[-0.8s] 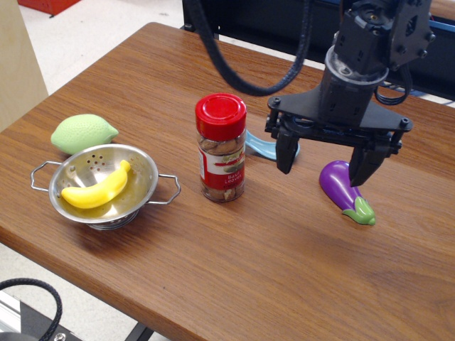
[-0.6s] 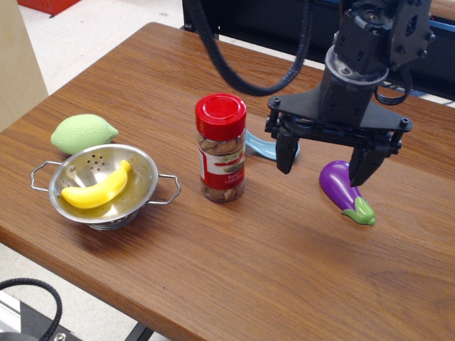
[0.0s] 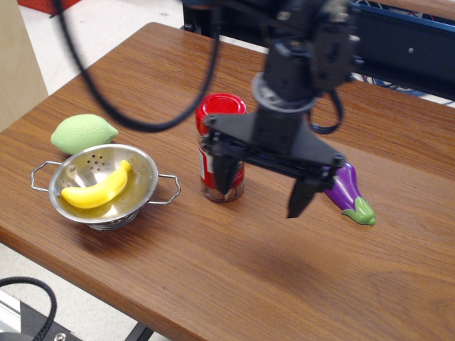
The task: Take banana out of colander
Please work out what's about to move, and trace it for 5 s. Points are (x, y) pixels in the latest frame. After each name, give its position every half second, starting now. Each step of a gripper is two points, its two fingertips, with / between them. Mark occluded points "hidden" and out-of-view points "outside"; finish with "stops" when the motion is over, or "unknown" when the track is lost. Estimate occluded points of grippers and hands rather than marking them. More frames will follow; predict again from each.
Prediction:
yellow toy banana: (98, 190) (98, 190) (98, 190) (98, 190) (98, 190) (98, 190) (105, 189) (127, 189) (238, 238) (311, 257) (317, 258)
black robot gripper: (223, 193)/(292, 217) (131, 186)/(189, 214) (101, 169)/(148, 199) (91, 170)/(133, 202) (85, 176)/(123, 205) (86, 187)/(119, 211) (98, 185)/(127, 205) (124, 183)/(152, 200) (232, 234)/(263, 253) (302, 255)/(333, 273) (294, 243)/(342, 267)

